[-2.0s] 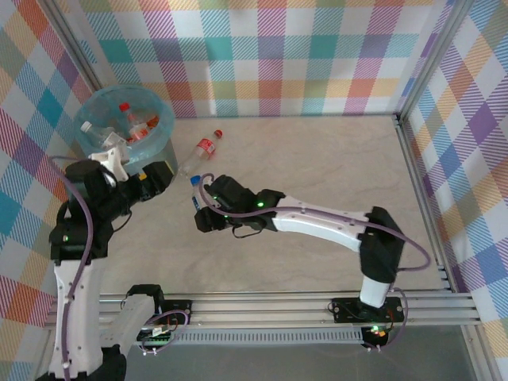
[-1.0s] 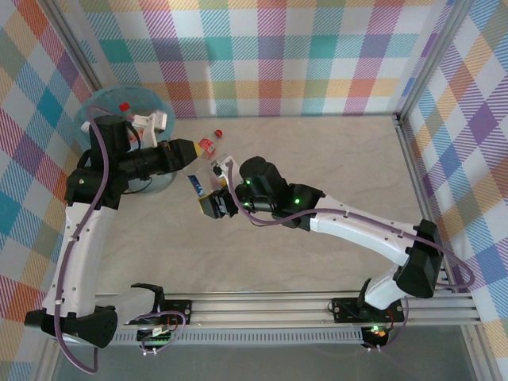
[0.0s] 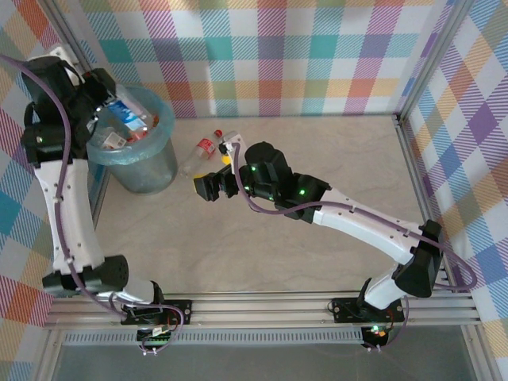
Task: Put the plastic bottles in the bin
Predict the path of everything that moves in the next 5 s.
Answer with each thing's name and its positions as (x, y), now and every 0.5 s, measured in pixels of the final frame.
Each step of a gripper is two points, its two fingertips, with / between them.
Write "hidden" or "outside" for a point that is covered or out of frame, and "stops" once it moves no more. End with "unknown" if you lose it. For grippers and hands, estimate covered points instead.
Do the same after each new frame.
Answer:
clear bottle with blue cap and blue label: (125, 110) (101, 111) (99, 114) hidden hidden hidden (107, 121) stops
robot's left gripper: (96, 82)/(104, 77) (54, 93)/(61, 86) (69, 86)/(75, 81) (82, 91)/(96, 83) (86, 96)/(99, 87) (71, 104)/(90, 95) (195, 133)/(215, 136) (214, 135)/(235, 140) (197, 135)/(218, 137) (202, 147)/(221, 148) (198, 145)/(219, 147)
robot's right gripper: (195, 178)/(221, 160) (174, 187)/(198, 173) (152, 182)/(175, 170) (153, 183)/(176, 171) (167, 176)/(191, 167) (205, 147)/(231, 146) (237, 150)/(261, 154) (254, 169)/(279, 173) (253, 174)/(276, 178) stops

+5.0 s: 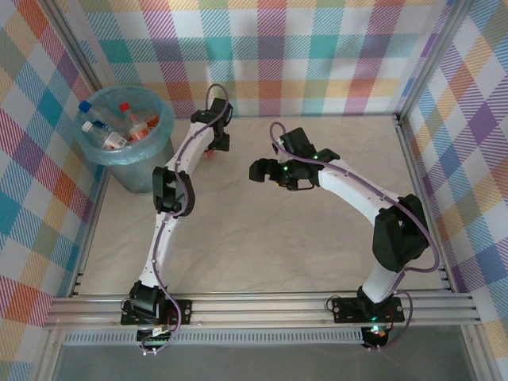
clear bottle with blue cap and blue label: (107, 121) (107, 121) (107, 121) (107, 121) (107, 121) (107, 121) (107, 121) (107, 121) hidden hidden (118, 115)
clear cola bottle with red cap and red label: (200, 154) (204, 157) (218, 149) (199, 99) (134, 83) (105, 93) (121, 104) (138, 114) (149, 117) (155, 118) (155, 117)
robot's left gripper: (198, 145)/(219, 147) (196, 153)/(215, 154) (208, 155)/(221, 155) (224, 100)/(239, 100) (98, 75)/(115, 68) (91, 84)/(106, 77) (98, 103)/(124, 92) (90, 84)/(108, 73) (133, 111)/(148, 104) (125, 123)/(141, 117) (107, 116)/(131, 108)
robot's right gripper: (252, 177)/(275, 182) (253, 178)/(275, 183) (253, 178)/(275, 183) (258, 170)/(280, 176) (209, 151)/(229, 150) (152, 172)/(169, 164) (150, 172)/(167, 164) (155, 179)/(171, 172) (162, 186)/(179, 178) (164, 187)/(181, 179) (189, 160)/(211, 152)

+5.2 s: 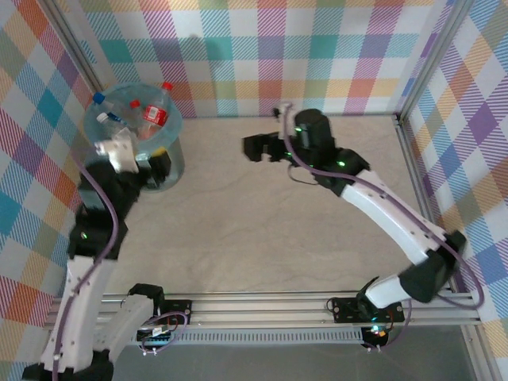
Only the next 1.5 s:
robot's left gripper: (138, 148)/(164, 148) (168, 199)/(194, 199) (157, 189)/(182, 186) (157, 191)/(184, 188)
robot's right gripper: (243, 142)/(270, 136) (331, 186)/(360, 183) (336, 188)/(361, 187) (337, 185)/(362, 185)

